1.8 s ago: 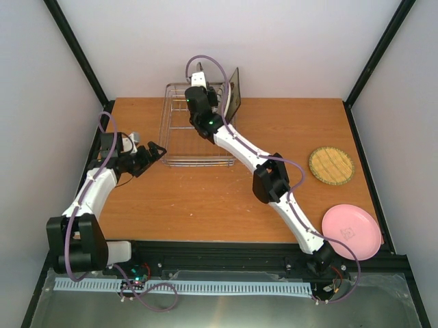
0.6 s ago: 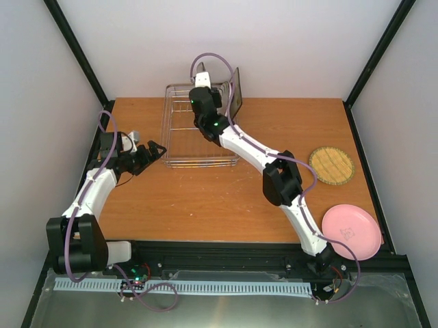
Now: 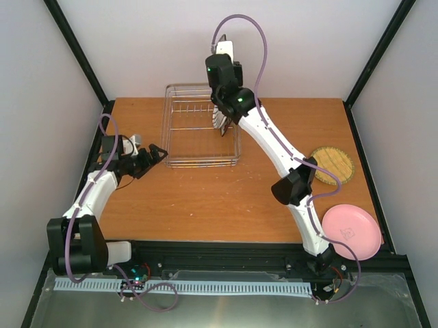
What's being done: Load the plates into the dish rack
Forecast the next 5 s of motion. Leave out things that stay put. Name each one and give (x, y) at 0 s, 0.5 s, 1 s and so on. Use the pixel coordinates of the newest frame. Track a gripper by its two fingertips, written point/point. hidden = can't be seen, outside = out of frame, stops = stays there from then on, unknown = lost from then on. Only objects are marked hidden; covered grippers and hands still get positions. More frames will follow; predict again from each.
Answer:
wire dish rack: (202, 126) (202, 126) (202, 126) (204, 129) (206, 133) (212, 144) (218, 149) (222, 151) stops
square floral plate: (223, 74) (222, 80) (220, 89) (220, 94) (220, 99) (224, 110) (226, 117) (227, 120) (229, 122) (229, 123) (226, 127)
round striped plate: (222, 106) (222, 106) (222, 106) (223, 108) (224, 110) (231, 121) (237, 126) stops
square floral plate: (231, 102) (231, 102) (231, 102) (233, 104) (235, 106) (243, 116) (249, 121) (253, 123) stops
robot's left gripper: (152, 165)/(167, 153) (153, 159)/(168, 149) (160, 149)/(169, 147) (164, 150)/(164, 149) (169, 160)/(170, 160) (176, 177)/(176, 176) (184, 183)/(184, 182) (181, 195)/(195, 189) (163, 177)/(179, 169) (160, 169)/(179, 161) (157, 167)/(179, 158)
robot's right gripper: (228, 61)/(230, 61) (228, 75)/(229, 75) (229, 72)/(231, 72) (227, 73)/(229, 73) (227, 79)/(229, 78) (229, 91)/(230, 90) (231, 97)/(232, 97) (230, 99)/(231, 99) (231, 101)/(232, 100) (231, 103)/(233, 103) (229, 105)/(230, 105)

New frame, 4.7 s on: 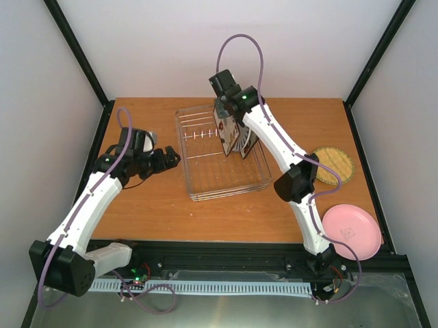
wire dish rack: (222, 151) (222, 151) (222, 151) (222, 151) (222, 151) (222, 151) (222, 151) (222, 150) (220, 149) (215, 148) (213, 148)
square floral plate: (253, 123) (253, 123) (253, 123) (253, 123) (253, 123) (253, 123) (252, 123) (252, 122) (250, 121) (246, 121) (243, 120)
robot's left gripper: (158, 167)/(179, 158) (157, 166)/(179, 157) (156, 165)/(178, 155) (157, 163)/(179, 154) (157, 163)/(179, 155) (164, 171)/(184, 163) (180, 173)/(193, 169) (184, 165)/(185, 165) (179, 161)/(179, 161) (176, 162)/(177, 161) (164, 167)/(178, 156)
robot's right gripper: (230, 104)/(231, 104) (227, 110)/(228, 110) (225, 110)/(227, 110) (228, 105)/(232, 104) (229, 106)/(235, 105) (234, 96)/(247, 94) (268, 101)/(289, 100) (299, 130)/(318, 136) (311, 150)/(325, 161) (319, 155)/(332, 167) (332, 175)/(342, 190)

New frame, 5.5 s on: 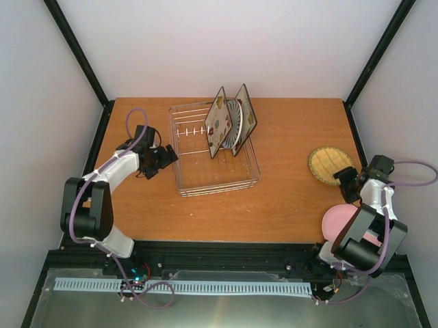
yellow woven plate: (331, 165) (331, 165) (331, 165) (331, 165) (331, 165) (324, 164) (318, 148) (282, 123) (235, 99) (226, 96) (223, 96)
robot's left gripper: (157, 171)/(176, 157) (149, 173)/(168, 159) (150, 173)/(169, 160) (149, 174)/(168, 160) (148, 175)/(168, 161) (148, 175)/(167, 162) (150, 170)/(168, 156) (147, 155)/(165, 142) (155, 164)/(172, 151) (164, 169)/(179, 155) (175, 175)/(188, 160)
robot's right gripper: (336, 176)/(343, 192) (342, 177)/(347, 192) (339, 178)/(343, 194) (340, 177)/(344, 190) (339, 181)/(339, 184) (336, 177)/(336, 179) (331, 157)/(332, 158) (315, 117)/(316, 118) (254, 103)/(255, 102) (240, 97)/(241, 97) (239, 98)/(241, 98)

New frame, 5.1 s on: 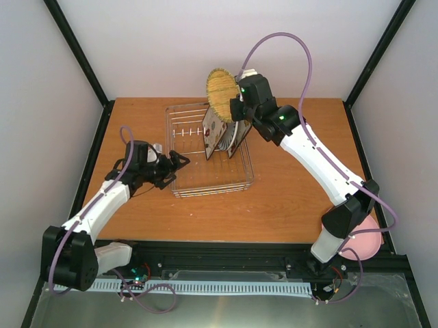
yellow woven plate: (223, 96) (208, 100) (190, 105) (195, 114) (204, 118) (205, 120) (202, 121) (202, 120) (204, 118) (204, 115) (203, 112)
robot's left gripper: (176, 176)/(189, 160) (166, 142)/(181, 128) (155, 157)/(172, 143) (150, 157)/(168, 143) stops
robot's right gripper: (239, 98)/(240, 98) (226, 102)/(227, 101) (204, 108)/(205, 108) (214, 120)/(215, 120) (217, 119)/(218, 119) (215, 120)/(216, 120) (210, 124)/(211, 124) (213, 122)/(214, 122) (216, 119)/(217, 119) (211, 116)/(212, 116) (209, 108)/(211, 108)

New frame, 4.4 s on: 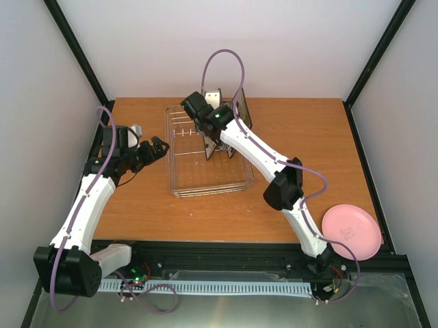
yellow woven plate: (205, 115) (203, 112) (202, 111) (202, 115) (202, 120) (202, 125) (201, 130) (202, 133) (204, 137) (205, 140) (205, 142)
robot's right gripper: (212, 118)/(213, 118) (209, 108)/(210, 108) (210, 114)/(211, 114) (211, 117)/(212, 117) (210, 122)/(211, 122) (207, 129)/(208, 129) (207, 132)/(208, 132) (205, 142)/(211, 142) (202, 136)/(213, 136) (204, 136)/(216, 136) (206, 137)/(214, 136)

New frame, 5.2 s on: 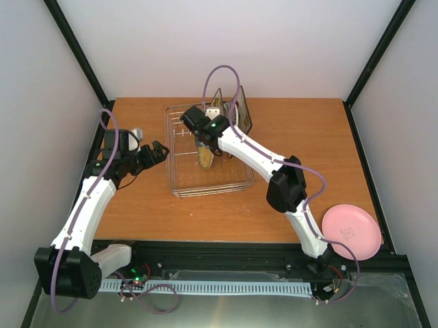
yellow woven plate: (205, 142) (205, 133) (204, 124) (202, 120) (202, 124) (202, 125) (206, 127) (205, 139) (206, 133) (214, 126) (224, 122)
robot's left gripper: (148, 161)/(168, 150) (148, 161)/(168, 150) (148, 161)/(168, 150) (148, 162)/(168, 151) (148, 162)/(168, 151) (148, 141)/(169, 134) (172, 133)/(183, 131) (180, 141)/(186, 139) (145, 131)/(167, 137) (147, 135)/(173, 145) (187, 123)/(207, 145)
robot's right gripper: (210, 136)/(215, 136) (211, 130)/(212, 130) (208, 114)/(209, 114) (206, 113)/(207, 113) (205, 117)/(206, 117) (205, 108)/(207, 108) (223, 111)/(224, 111) (216, 131)/(217, 131) (221, 117)/(222, 117) (226, 118)/(227, 118) (238, 115)/(238, 116)

